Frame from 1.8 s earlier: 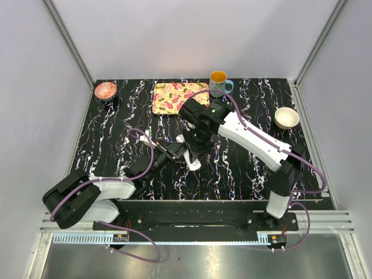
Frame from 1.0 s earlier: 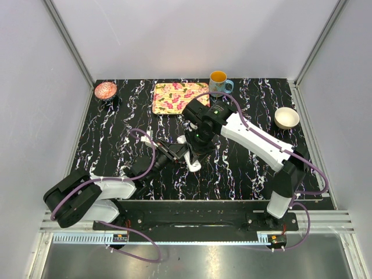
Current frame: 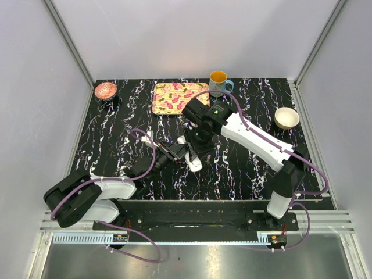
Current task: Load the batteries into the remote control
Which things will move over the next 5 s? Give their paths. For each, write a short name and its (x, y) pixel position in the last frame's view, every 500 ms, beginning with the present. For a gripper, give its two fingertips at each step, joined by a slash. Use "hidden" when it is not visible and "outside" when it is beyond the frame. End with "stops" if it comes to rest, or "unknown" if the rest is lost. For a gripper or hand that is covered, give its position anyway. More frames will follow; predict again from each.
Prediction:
robot's right gripper: (192, 159)/(199, 158) (188, 156)/(200, 154) (188, 152)/(204, 149) (192, 159)/(203, 159) (188, 164)/(196, 163) (188, 163)/(191, 164) (189, 165)/(192, 165) (190, 166)/(193, 165) (189, 166)/(192, 166) stops

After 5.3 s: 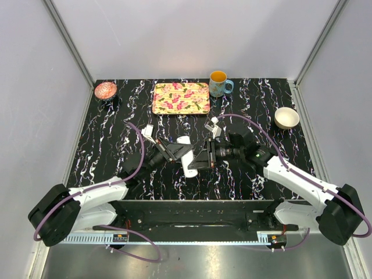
white remote control: (187, 156) (187, 156) (187, 156) (187, 156) (186, 155) (186, 155) (186, 156) (191, 156) (217, 152) (229, 146) (229, 143)
robot's left gripper: (193, 146)/(193, 145) (193, 145)/(193, 144) (193, 145)/(193, 144) (193, 145)/(193, 144) (193, 144)/(193, 144) (193, 144)/(193, 143) (194, 144)/(194, 144) (192, 143)/(192, 142) (164, 134)/(167, 130) (149, 149)/(155, 143) (148, 155)/(155, 149)
robot's right gripper: (190, 167)/(191, 167) (188, 166)/(191, 167) (189, 167)/(189, 167) (187, 167)/(191, 167) (189, 167)/(190, 167) (186, 166)/(187, 166) (183, 163)/(185, 164) (186, 165)/(187, 165) (208, 152)/(211, 152) (233, 145)/(236, 144) (231, 145)/(233, 143)

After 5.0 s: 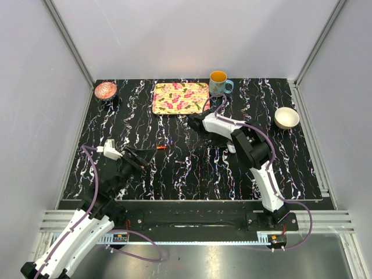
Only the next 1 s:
robot's right gripper: (231, 145)/(233, 143) (228, 148)/(234, 145) (216, 153)/(225, 148)

